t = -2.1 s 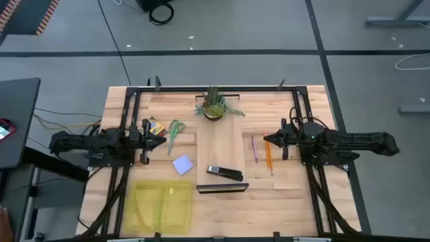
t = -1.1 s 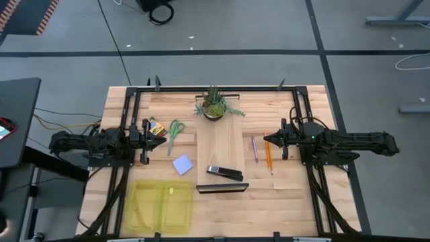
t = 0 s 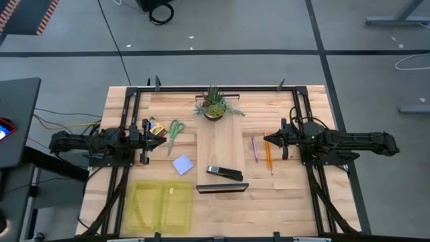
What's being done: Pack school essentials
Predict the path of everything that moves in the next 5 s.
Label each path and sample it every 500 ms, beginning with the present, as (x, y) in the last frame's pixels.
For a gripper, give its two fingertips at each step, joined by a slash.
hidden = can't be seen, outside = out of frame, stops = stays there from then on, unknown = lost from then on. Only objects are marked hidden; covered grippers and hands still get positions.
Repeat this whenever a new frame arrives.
robot's right gripper: (264, 138)/(264, 138) (265, 128)/(265, 128) (266, 125)/(266, 125) (266, 124)/(266, 124) (271, 124)/(271, 124) (266, 133)/(266, 133) (259, 145)/(259, 145) (251, 146)/(252, 146) (251, 146)/(257, 143) stops

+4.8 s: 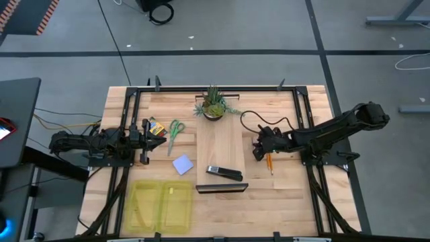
light purple pen: (255, 149) (255, 149) hidden hidden hidden (258, 148) (261, 148) (265, 146) (261, 138) (257, 129) (245, 126)
robot's left gripper: (167, 139)/(167, 140) (167, 139)/(167, 140) (167, 139)/(167, 140) (167, 139)/(167, 140) (167, 139)/(167, 140) (167, 139)/(167, 140) (167, 139)/(167, 140) (167, 139)/(167, 140) (167, 139)/(167, 140) (165, 136)/(166, 137) (158, 126)/(157, 127)
robot's right gripper: (253, 144)/(257, 140) (253, 146)/(258, 141) (251, 146)/(257, 140) (252, 147)/(256, 142) (254, 146)/(255, 144) (255, 146)/(256, 144) (255, 145)/(257, 143) (259, 143)/(260, 142) (257, 132)/(258, 130) (253, 125)/(254, 124) (243, 125)/(243, 124)

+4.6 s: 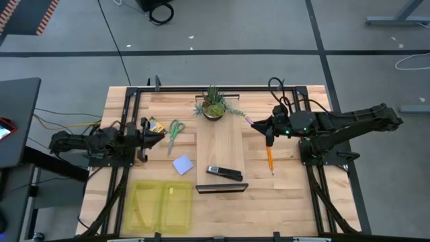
light purple pen: (257, 128) (242, 125) (227, 123) (214, 120) (210, 117) (210, 116) (210, 117) (210, 117) (210, 117) (204, 120) (198, 126)
robot's left gripper: (165, 135)/(164, 136) (155, 122)/(155, 123) (165, 118)/(164, 119) (184, 110)/(185, 113) (202, 106)/(206, 110) (205, 103)/(209, 106) (206, 103)/(209, 105) (207, 104)/(208, 105) (207, 104)/(208, 104) (201, 103)/(202, 103) (194, 116)/(195, 117)
robot's right gripper: (251, 126)/(252, 124) (241, 125)/(241, 124) (224, 123)/(225, 121) (210, 115)/(211, 113) (209, 112)/(210, 109) (209, 114)/(210, 111) (208, 112)/(209, 109) (208, 112)/(209, 109) (207, 115)/(209, 109) (221, 112)/(226, 102) (244, 100)/(250, 92)

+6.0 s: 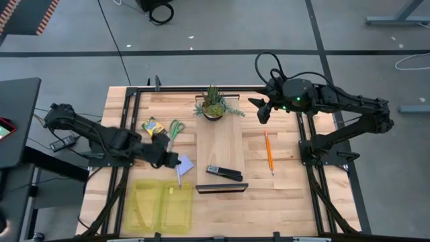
light purple pen: (178, 173) (171, 202) (168, 213) stops
robot's left gripper: (179, 163)/(180, 163) (173, 192)/(174, 192) (169, 202)/(171, 203) (164, 204)/(169, 205) (162, 194)/(167, 196) (167, 174)/(171, 176) (166, 159)/(168, 161) (170, 152)/(170, 152) (169, 142)/(175, 144) (168, 134)/(175, 137) (169, 131)/(176, 134)

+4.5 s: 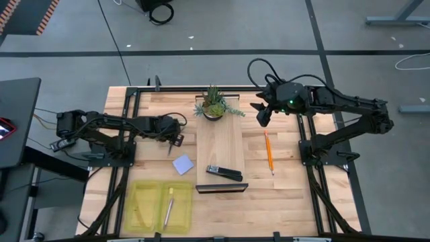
green-handled scissors: (174, 135) (174, 135) (174, 135) (173, 135) (173, 135) (173, 135) (173, 136) (173, 138) (176, 148) (171, 177) (168, 197)
robot's left gripper: (168, 134)/(175, 137) (169, 131)/(176, 134) (169, 133)/(177, 135) (170, 133)/(177, 135) (172, 134)/(176, 136) (172, 135)/(177, 136) (173, 134)/(177, 135) (172, 138)/(177, 139) (173, 150)/(177, 151) (169, 182)/(174, 182) (166, 201)/(171, 201)

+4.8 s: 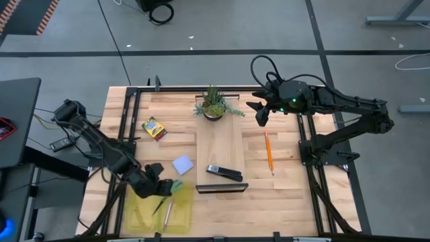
green-handled scissors: (169, 194) (167, 200) (170, 203) stops
robot's left gripper: (166, 194)/(170, 195) (165, 199)/(170, 200) (168, 202)/(174, 202) (166, 204)/(172, 205) (163, 203)/(170, 205) (166, 197)/(173, 200) (163, 180)/(168, 183) (169, 167)/(169, 176) (169, 167)/(168, 175) (172, 163)/(172, 167) (176, 160)/(172, 167)

